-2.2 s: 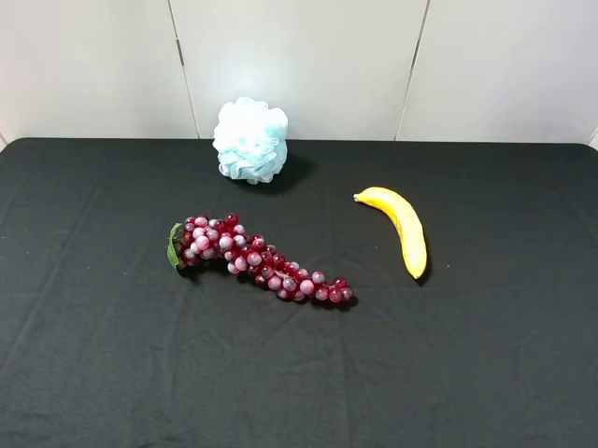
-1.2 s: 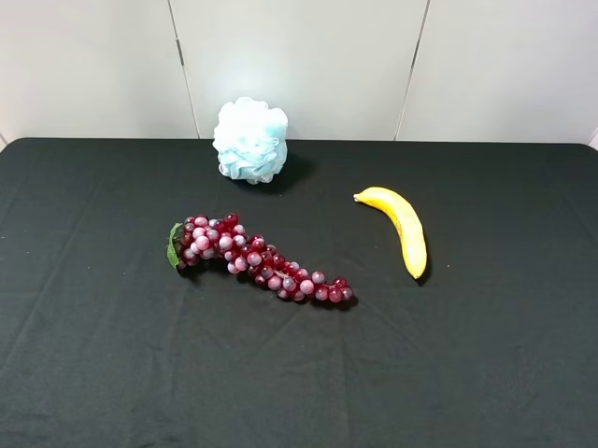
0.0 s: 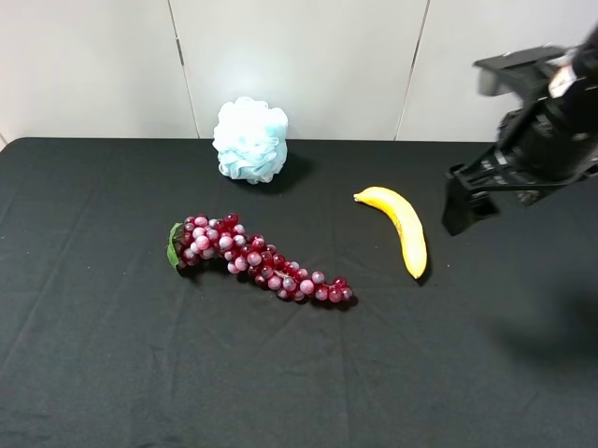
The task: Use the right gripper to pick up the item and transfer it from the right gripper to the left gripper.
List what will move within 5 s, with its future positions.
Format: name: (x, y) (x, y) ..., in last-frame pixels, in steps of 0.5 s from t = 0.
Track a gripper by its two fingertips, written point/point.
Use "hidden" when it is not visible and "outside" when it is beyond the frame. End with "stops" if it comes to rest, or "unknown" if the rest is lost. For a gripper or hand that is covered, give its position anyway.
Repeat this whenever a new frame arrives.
yellow banana: (402, 222) (402, 222) (402, 222) (402, 222) (396, 220) (386, 216) (381, 203) (390, 162) (368, 162) (328, 193) (317, 210)
right gripper: (452, 233)/(527, 203) (413, 244)/(483, 220) (388, 258)/(451, 237) (383, 274)/(442, 252) (387, 276)/(434, 257) (396, 271)/(427, 255) (405, 256)/(425, 242) (417, 214)/(440, 201) (409, 218)/(430, 202) (390, 245)/(406, 226) (390, 257)/(401, 234)

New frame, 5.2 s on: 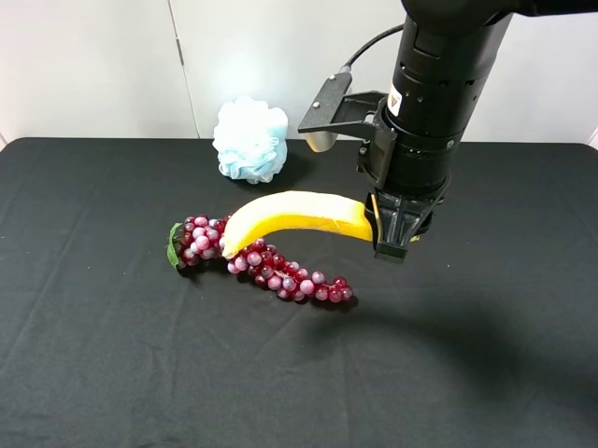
yellow banana: (313, 216) (313, 216) (300, 200) (291, 182) (282, 164) (280, 160) stops
left gripper: outside outside (47, 250)/(0, 191) (143, 238)/(91, 178) (240, 226)/(182, 164) (267, 204)/(211, 146) (259, 190)/(219, 150) (254, 182)/(224, 152) stops
right gripper: (390, 260)/(400, 237) (390, 261)/(400, 238) (379, 246)/(389, 223) (368, 228)/(379, 206) (357, 210)/(369, 188) (354, 206)/(367, 184) (351, 211)/(370, 182) (347, 217)/(377, 177) (368, 212)/(410, 164) (455, 223)/(501, 173) outside

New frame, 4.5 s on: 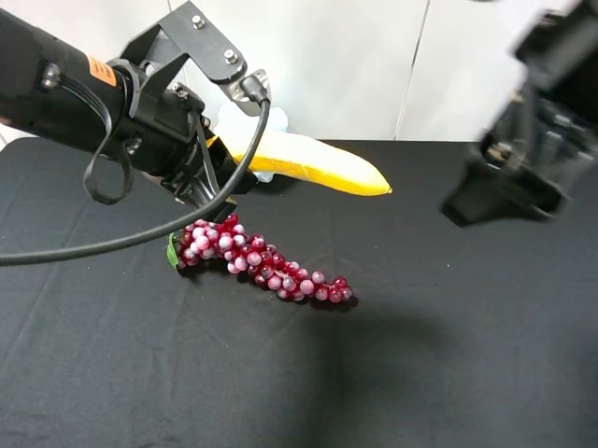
yellow banana: (281, 159) (281, 159) (281, 159) (281, 159) (273, 151) (258, 138) (243, 125) (212, 132) (166, 157) (120, 182) (100, 206)
left gripper: (254, 182)/(224, 152) (254, 182)/(224, 152) (254, 182)/(224, 152) (254, 182)/(224, 152) (246, 175)/(217, 144) (232, 161)/(203, 131) (217, 148)/(190, 117) (189, 155)/(164, 124) (147, 181)/(127, 152) (106, 207)/(90, 180) (92, 222)/(67, 197)

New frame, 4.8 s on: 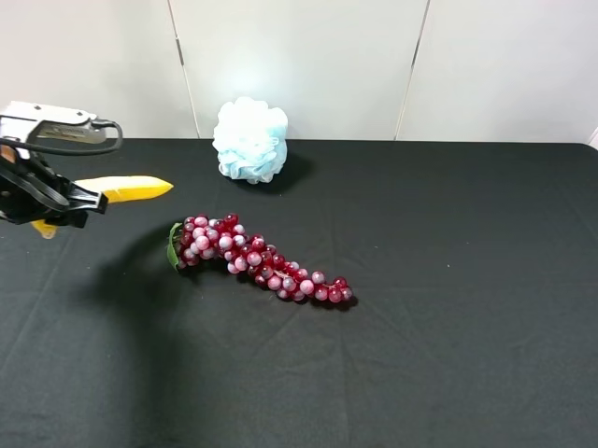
yellow banana: (96, 195) (104, 218) (111, 240) (113, 245) stops
left gripper: (84, 220)/(71, 194) (100, 225)/(62, 200) (116, 229)/(53, 206) (109, 218)/(35, 197) (94, 201)/(9, 181) outside outside outside outside outside outside

